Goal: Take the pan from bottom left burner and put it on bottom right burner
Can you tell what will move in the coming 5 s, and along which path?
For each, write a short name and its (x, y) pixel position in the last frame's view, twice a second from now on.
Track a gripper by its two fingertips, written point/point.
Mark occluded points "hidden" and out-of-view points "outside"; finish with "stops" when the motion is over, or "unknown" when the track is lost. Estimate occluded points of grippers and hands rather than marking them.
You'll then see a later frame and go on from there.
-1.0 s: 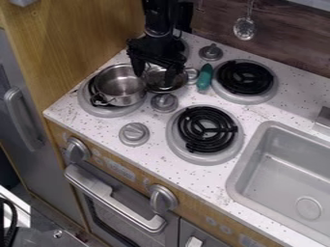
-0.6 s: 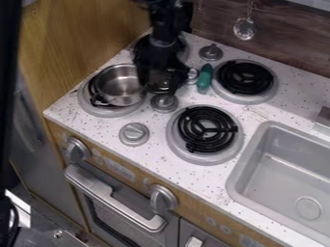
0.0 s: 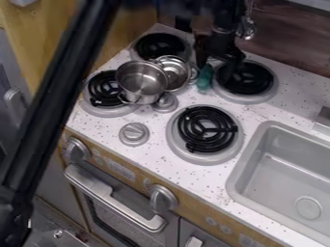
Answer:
steel pot with two handles: (141, 82) (141, 82) (140, 84) (139, 86) (138, 89) (136, 93) (135, 96) stops
green toy cucumber: (205, 77) (204, 77) (200, 80) (197, 82) (199, 82) (203, 81) (207, 79) stops
black robot gripper: (200, 69)/(226, 79) (197, 73)/(223, 84) (187, 80)/(213, 91) (178, 88)/(203, 99) (178, 87)/(198, 95) (180, 83)/(193, 88) (183, 80)/(189, 82) (166, 89)/(179, 93) (147, 96)/(170, 103) (136, 100)/(165, 107) (138, 106)/(160, 113)

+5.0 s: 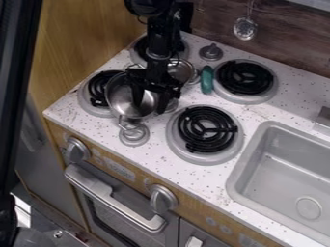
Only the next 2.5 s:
steel pot with two handles: (132, 96) (124, 95) (134, 98) (162, 113) (194, 133) (208, 127)
black robot gripper: (138, 106)/(160, 113) (144, 108)/(152, 111) (155, 109)/(163, 112) (183, 129)/(191, 133) (214, 147)/(222, 153) (230, 142)/(238, 148)

